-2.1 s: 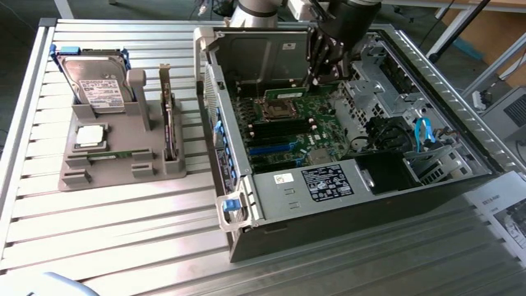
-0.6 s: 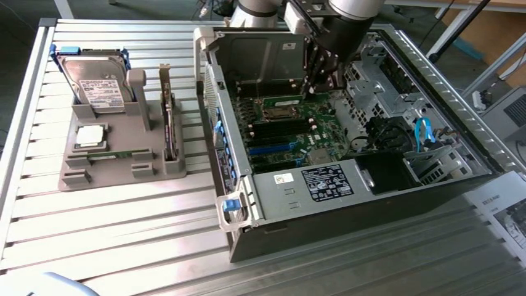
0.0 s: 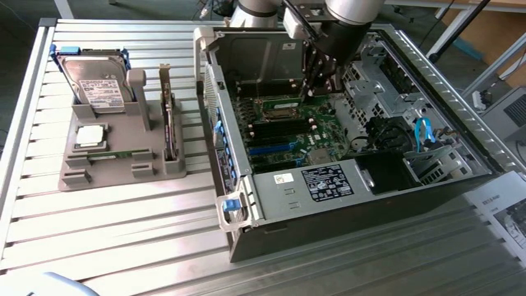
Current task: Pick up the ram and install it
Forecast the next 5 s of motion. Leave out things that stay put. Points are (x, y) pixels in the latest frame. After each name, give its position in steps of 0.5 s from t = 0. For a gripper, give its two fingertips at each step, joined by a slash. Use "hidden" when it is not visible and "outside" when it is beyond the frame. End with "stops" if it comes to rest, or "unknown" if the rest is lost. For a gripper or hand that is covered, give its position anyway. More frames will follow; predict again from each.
green RAM stick: (292, 104) (291, 105) (291, 107) (290, 109) (289, 111) (289, 112) (288, 114) (287, 116) (286, 118) stops
gripper: (306, 100)/(306, 100) (305, 102)/(305, 102) (305, 103)/(305, 104) (304, 105)/(304, 106) (303, 107)/(303, 108) (302, 109)/(303, 110) (301, 111)/(302, 112) (301, 113)/(301, 114) (300, 115)/(300, 115) stops

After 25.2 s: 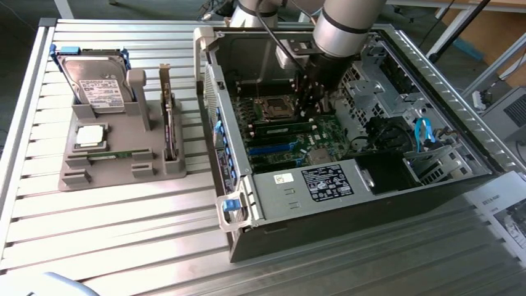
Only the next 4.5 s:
gripper: (299, 116)/(300, 119) (300, 114)/(301, 117) (301, 112)/(302, 115) (302, 109)/(303, 113) (303, 106)/(305, 110) (304, 103)/(306, 107) (305, 100)/(307, 104) (306, 98)/(308, 102) (307, 95)/(309, 99) (309, 92)/(310, 96)

